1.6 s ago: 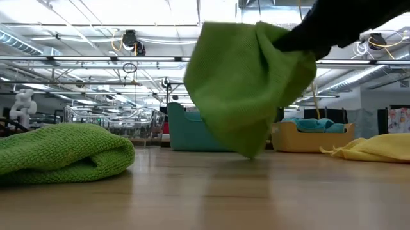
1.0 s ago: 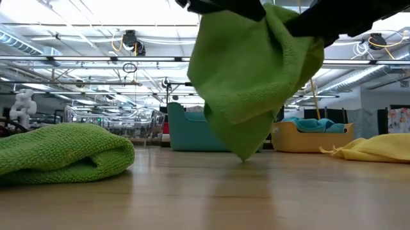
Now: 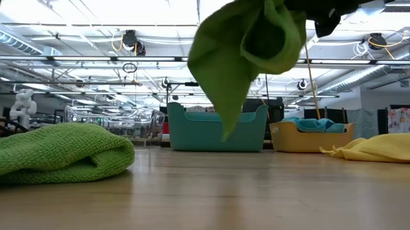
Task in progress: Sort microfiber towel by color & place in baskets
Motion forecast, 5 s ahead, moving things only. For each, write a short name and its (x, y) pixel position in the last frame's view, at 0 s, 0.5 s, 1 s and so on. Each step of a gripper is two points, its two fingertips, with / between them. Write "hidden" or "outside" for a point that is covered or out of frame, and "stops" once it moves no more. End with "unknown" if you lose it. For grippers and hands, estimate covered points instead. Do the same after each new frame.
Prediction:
green microfiber towel: (245, 50) (255, 52) (266, 54) (267, 60) (260, 64) (256, 58) (255, 21) (260, 4) (268, 1) (268, 8) (268, 14)
robot's right gripper: (268, 6)/(268, 8) outside/(266, 14) outside/(272, 2) outside/(262, 24) (259, 21)/(258, 25) outside outside outside outside outside outside

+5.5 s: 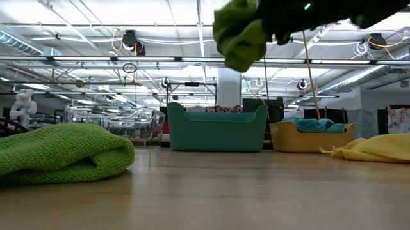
green microfiber towel: (241, 34) (243, 68) (239, 100) (238, 110) (237, 112) (236, 116) (236, 121) (235, 127) stops
green microfiber towel: (63, 155) (63, 155) (63, 155) (63, 155) (63, 155) (63, 155) (63, 155) (63, 155) (82, 159) (94, 159) (105, 132)
robot's left gripper: outside outside (220, 12)/(226, 16) (202, 32)/(207, 35) (179, 35)/(182, 25) (150, 61)/(146, 54) (120, 82)/(115, 87) (75, 113)/(63, 121) (75, 164)/(67, 177) (107, 166)/(107, 166) (145, 91)/(145, 90)
robot's right gripper: (231, 35)/(232, 35) (239, 84)/(240, 84) (230, 98)/(231, 98) (229, 112)/(238, 111) (231, 107)/(243, 106) (237, 107)/(246, 105) (245, 74)/(252, 79) outside/(271, 12) (276, 15)/(268, 33) (269, 3)/(261, 22) (248, 18)/(243, 38)

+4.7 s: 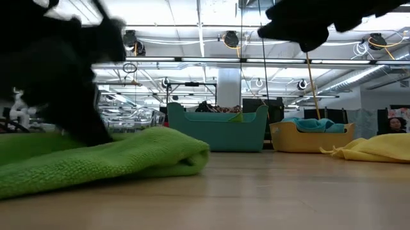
green microfiber towel: (97, 158) (110, 115) (125, 107) (138, 86) (229, 53) (259, 56) (275, 68) (282, 68) (283, 58) (283, 49) (274, 43)
robot's left gripper: (115, 151)/(115, 151) (161, 60)/(161, 59) (173, 32)/(173, 32) outside outside outside (216, 8)/outside (213, 31)/(214, 23) (250, 46)/(257, 35) (249, 44)/(259, 39) (259, 13)/(260, 12)
robot's right gripper: (268, 20)/(260, 36) outside/(221, 21) (161, 37)/(170, 53) (158, 43)/(160, 46) outside outside (249, 22)/(249, 22) (256, 16)/(256, 16) (230, 20)/(230, 20) (222, 17)/(222, 18) outside/(237, 14)

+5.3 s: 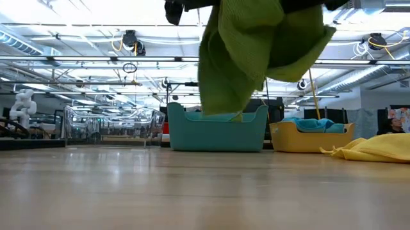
green microfiber towel: (258, 40) (251, 33) (256, 36) (256, 41) (252, 40) (254, 38) (253, 29) (247, 16) (217, 74) (211, 106) (212, 114)
robot's left gripper: outside outside outside (244, 6)/(244, 5) (253, 2)/(253, 2) outside outside (194, 5)/outside outside (206, 2)/outside (206, 2)/outside
robot's right gripper: (262, 19)/(252, 34) (256, 8)/(247, 28) outside outside (242, 22)/(246, 34) (238, 27)/(239, 31) (253, 6)/(253, 7) (237, 9)/(237, 9) (212, 72)/(213, 73) (207, 109)/(208, 109) (210, 125)/(213, 126)

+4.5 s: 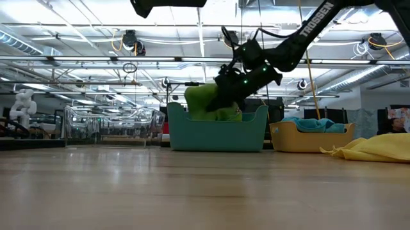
green microfiber towel: (211, 106) (212, 114) (213, 121) (215, 124) (216, 127) (217, 126) (217, 123) stops
robot's right gripper: (207, 109)/(208, 109) (210, 125)/(213, 126) (218, 115)/(225, 115) (213, 86)/(216, 88) (214, 125)/(214, 125) (215, 105)/(215, 105) (250, 65)/(250, 66) (338, 48)/(336, 50) outside outside outside

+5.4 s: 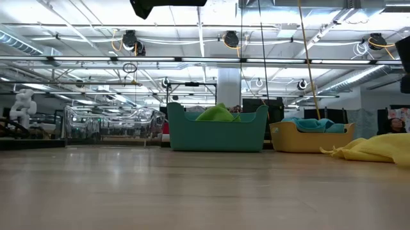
yellow microfiber towel: (404, 157) (327, 94) (267, 47) (230, 28) (212, 21) (204, 12) (203, 9) (198, 7) (167, 10) (136, 36) (130, 69)
robot's left gripper: (206, 0)/outside outside outside outside outside outside outside outside outside (145, 32)/(145, 33) (138, 67)/(138, 67)
robot's right gripper: outside (361, 100)/(361, 100) (269, 19)/(269, 19) (247, 0)/(247, 0) outside outside outside outside outside outside/(263, 3) outside/(262, 5)

